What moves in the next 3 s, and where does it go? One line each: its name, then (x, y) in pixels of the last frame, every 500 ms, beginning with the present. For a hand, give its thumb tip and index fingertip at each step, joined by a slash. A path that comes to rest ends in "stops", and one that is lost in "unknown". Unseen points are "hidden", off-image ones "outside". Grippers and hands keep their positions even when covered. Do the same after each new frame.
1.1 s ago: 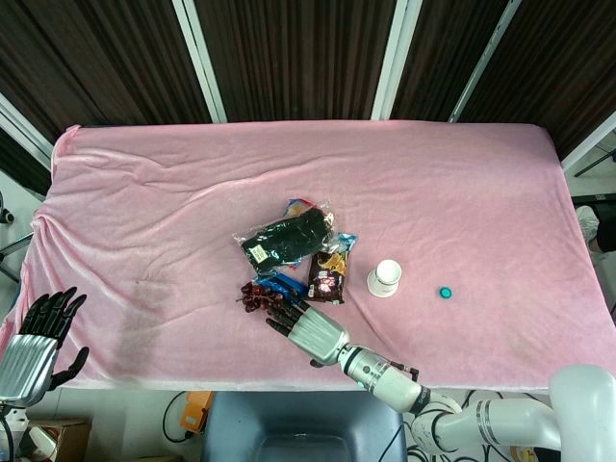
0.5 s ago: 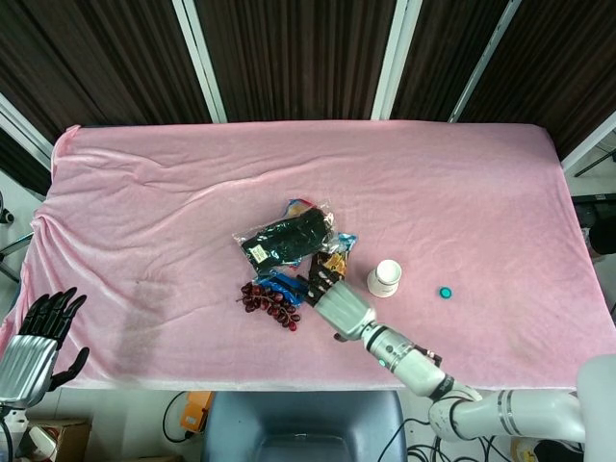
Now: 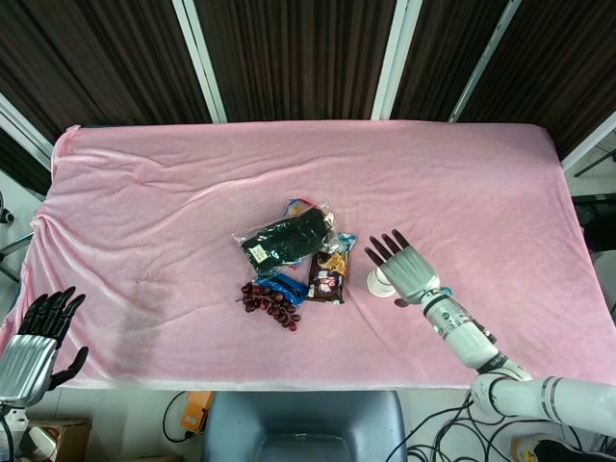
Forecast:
white paper cup: (384, 278) (384, 278) (393, 278) (428, 285) (450, 291) stops
right robot hand: (396, 302)/(366, 249) (393, 296)/(373, 256) (400, 289)/(385, 256) (437, 297)/(423, 263) (459, 303)/(446, 266) (462, 303)/(445, 257) (472, 308)/(458, 255)

